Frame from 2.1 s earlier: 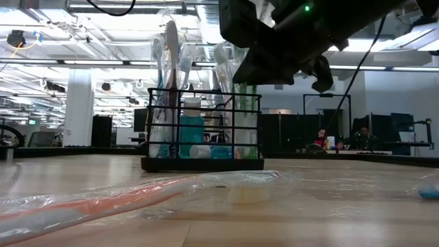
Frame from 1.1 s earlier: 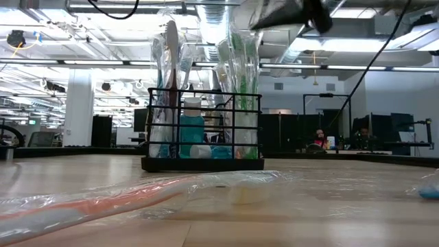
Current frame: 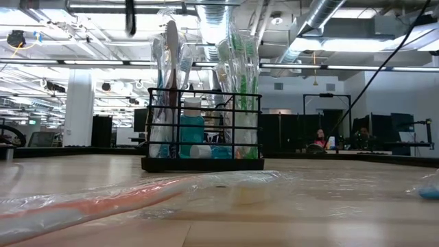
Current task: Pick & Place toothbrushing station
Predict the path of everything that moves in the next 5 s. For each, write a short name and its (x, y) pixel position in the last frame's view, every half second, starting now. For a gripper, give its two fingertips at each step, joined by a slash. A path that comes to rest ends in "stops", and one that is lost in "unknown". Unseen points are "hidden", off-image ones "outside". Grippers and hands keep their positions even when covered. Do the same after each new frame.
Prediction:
orange wrapped toothbrush: (120, 202) (120, 202) hidden hidden hidden hidden hidden hidden hidden (254, 8) (260, 18)
robot's left gripper: outside outside (5, 241)/outside (1, 173)/outside outside outside outside outside outside outside outside

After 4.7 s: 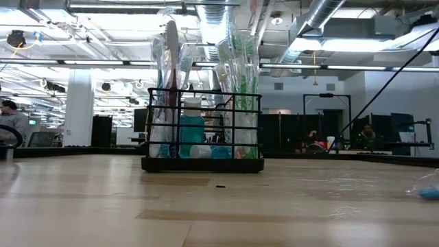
orange wrapped toothbrush: (254, 8) (264, 24) (257, 43) (251, 62) (246, 77) (246, 75) (247, 74) (246, 78) (244, 80) (243, 84) (239, 97)
robot's right gripper: outside outside outside (242, 13)/(242, 13) (225, 45)/(226, 45) (227, 43)/(227, 44) (242, 28)/(241, 29) (242, 41)/(242, 42) (245, 51)/(244, 51) (233, 77)/(232, 78) (238, 80)/(234, 88)

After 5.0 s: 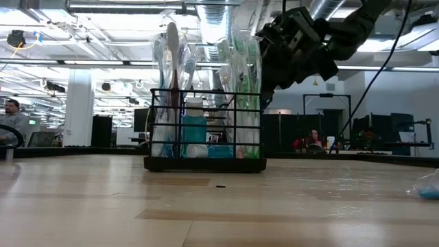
blue wrapped toothbrush: (429, 191) (429, 191) (429, 191) (429, 191) (429, 191) (428, 190) (425, 189) (406, 156) hidden hidden hidden
robot's right gripper: (238, 80)/(234, 88) (267, 10)/(253, 40) (354, 5)/(337, 37) (416, 65)/(393, 85) outside/(432, 139) outside outside outside (406, 15)/(405, 16) outside outside

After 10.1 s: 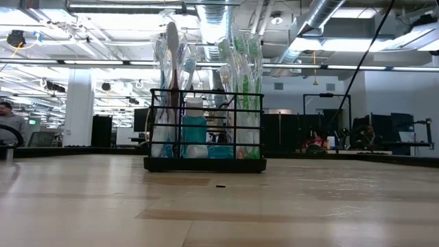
blue wrapped toothbrush: hidden hidden hidden (156, 17) (147, 34) (165, 58) (172, 78) (168, 89) (164, 95) stops
robot's left gripper: outside outside outside outside outside (170, 8)/(170, 8) (182, 41)/(182, 41) (169, 69)/(170, 69) (165, 75)/(167, 72) (152, 19)/outside (140, 3)/(140, 0)

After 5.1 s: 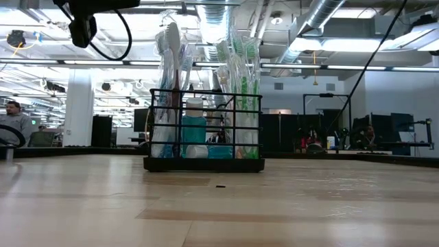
robot's left gripper: (140, 2)/(140, 1) (145, 7)/(145, 7) (161, 19)/(161, 19) (164, 22)/(164, 22) (164, 22)/(164, 22) (166, 27)/(166, 27) (166, 26)/(166, 26) (166, 26)/(166, 26) (162, 60)/(162, 60) (141, 58)/(141, 58) (115, 68)/(115, 68)
robot's right gripper: outside (278, 6)/(278, 7) (314, 21)/(314, 21) (319, 62)/(319, 62) (327, 83)/(327, 83) (338, 77)/(338, 77) (340, 86)/(340, 86) stops

